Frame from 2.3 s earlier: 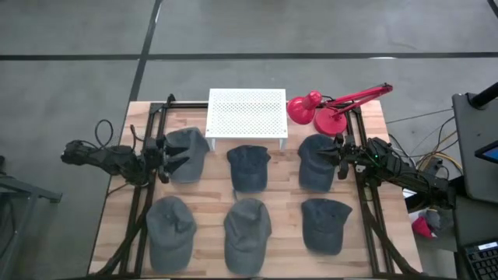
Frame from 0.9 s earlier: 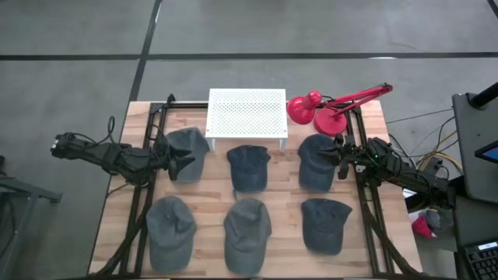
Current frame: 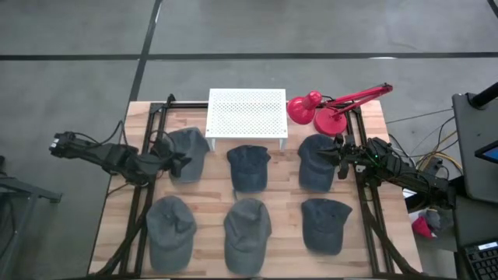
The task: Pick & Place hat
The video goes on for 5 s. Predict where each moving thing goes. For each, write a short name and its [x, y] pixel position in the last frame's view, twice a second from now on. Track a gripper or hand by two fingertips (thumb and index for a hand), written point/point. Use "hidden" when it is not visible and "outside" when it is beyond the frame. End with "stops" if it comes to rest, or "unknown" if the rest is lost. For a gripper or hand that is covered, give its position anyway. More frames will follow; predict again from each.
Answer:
robot's left gripper: [185, 156]/[192, 160] [177, 156]/[185, 159] [164, 149]/[174, 151] [165, 150]/[176, 150] [167, 148]/[178, 148] [164, 147]/[181, 146] [164, 152]/[181, 150] [167, 150]/[183, 147] [169, 150]/[184, 149] [175, 154]/[179, 153] [171, 154]/[171, 154]

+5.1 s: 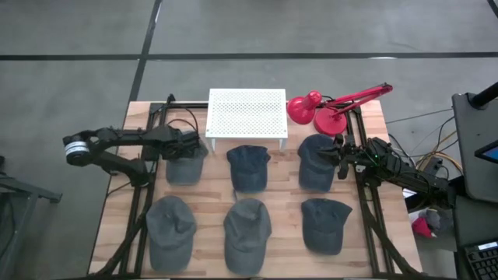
gray baseball cap: [184, 157] [178, 156] [173, 150] [175, 133] [193, 119] [211, 117] [216, 119] [225, 122] [232, 124] [235, 125] [237, 126]
robot's left gripper: [171, 154]/[171, 154] [164, 149]/[164, 149] [163, 139]/[163, 139] [157, 118]/[157, 118] [183, 102]/[183, 102] [199, 103]/[199, 103] [204, 105]/[204, 105] [214, 108]/[214, 108] [221, 109]/[221, 109] [226, 107]/[226, 107] [230, 108]/[230, 108]
robot's right gripper: [315, 153]/[315, 152] [316, 153]/[315, 152] [316, 153]/[316, 152] [318, 152]/[318, 152] [316, 143]/[316, 141] [288, 135]/[287, 128] [264, 122]/[262, 108] [251, 117]/[249, 102] [247, 110]/[248, 96] [249, 106]/[251, 92] [248, 110]/[248, 102]

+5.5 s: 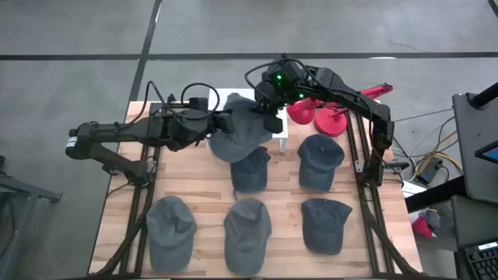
gray baseball cap: [240, 128] [258, 122] [265, 120] [267, 119] [277, 107] [274, 111] [272, 117] [270, 117] [268, 111] stops
human hand: outside outside outside outside outside [341, 276]/[348, 269] [329, 268]/[336, 259] [321, 261]/[328, 251] [316, 257]/[324, 246] [317, 260]/[325, 251] [319, 265]/[328, 257]
robot's left gripper: [230, 110]/[231, 110] [220, 101]/[226, 102] [206, 99]/[211, 101] [214, 104]/[220, 106] [229, 116]/[235, 118] stops
robot's right gripper: [252, 111]/[252, 111] [257, 113]/[257, 113] [266, 110]/[265, 110] [276, 105]/[275, 105] [281, 96]/[281, 96] [279, 101]/[279, 101] [272, 104]/[272, 104] [265, 93]/[264, 93] [262, 90]/[262, 89] [264, 83]/[264, 82] [267, 87]/[267, 86]

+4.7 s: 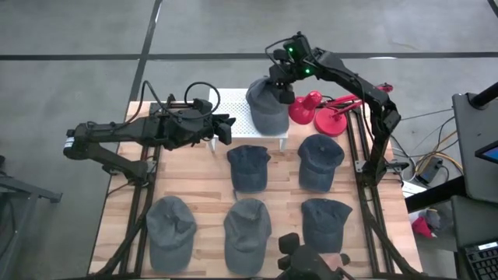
robot's left gripper: [229, 115]/[235, 118] [229, 115]/[235, 118] [229, 115]/[235, 118] [229, 115]/[235, 118] [229, 115]/[235, 118] [230, 124]/[236, 127] [221, 140]/[227, 144] [213, 147]/[218, 153] [209, 163]/[214, 169] [204, 173]/[209, 179] [193, 182]/[197, 189]
robot's right gripper: [266, 85]/[266, 84] [268, 87]/[268, 85] [273, 91]/[273, 86] [278, 95]/[278, 87] [286, 96]/[286, 87] [290, 102]/[290, 92] [289, 122]/[287, 113] [285, 150]/[281, 142] [281, 173]/[277, 165] [278, 179]/[274, 172] [290, 173]/[286, 166]

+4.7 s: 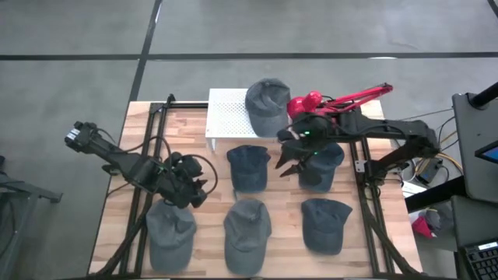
gray baseball cap: [170, 234] [170, 234] [170, 234] [170, 234] [170, 234] [170, 234] [172, 235] [178, 236] [198, 226] [202, 197] [214, 184]
robot's left gripper: [202, 174]/[207, 180] [186, 185]/[191, 191] [168, 188]/[173, 194] [161, 189]/[170, 197] [159, 191]/[169, 203] [165, 197]/[171, 209] [169, 204]/[172, 210] [179, 210]/[180, 211] [194, 204]/[194, 205] [194, 185]/[195, 186] [205, 175]/[206, 176]
robot's right gripper: [280, 176]/[276, 169] [295, 170]/[291, 163] [302, 169]/[299, 162] [302, 169]/[299, 162] [302, 169]/[299, 162] [302, 169]/[299, 162] [302, 167]/[299, 161] [302, 168]/[298, 160] [287, 170]/[285, 164] [267, 166]/[264, 160] [252, 166]/[246, 155]

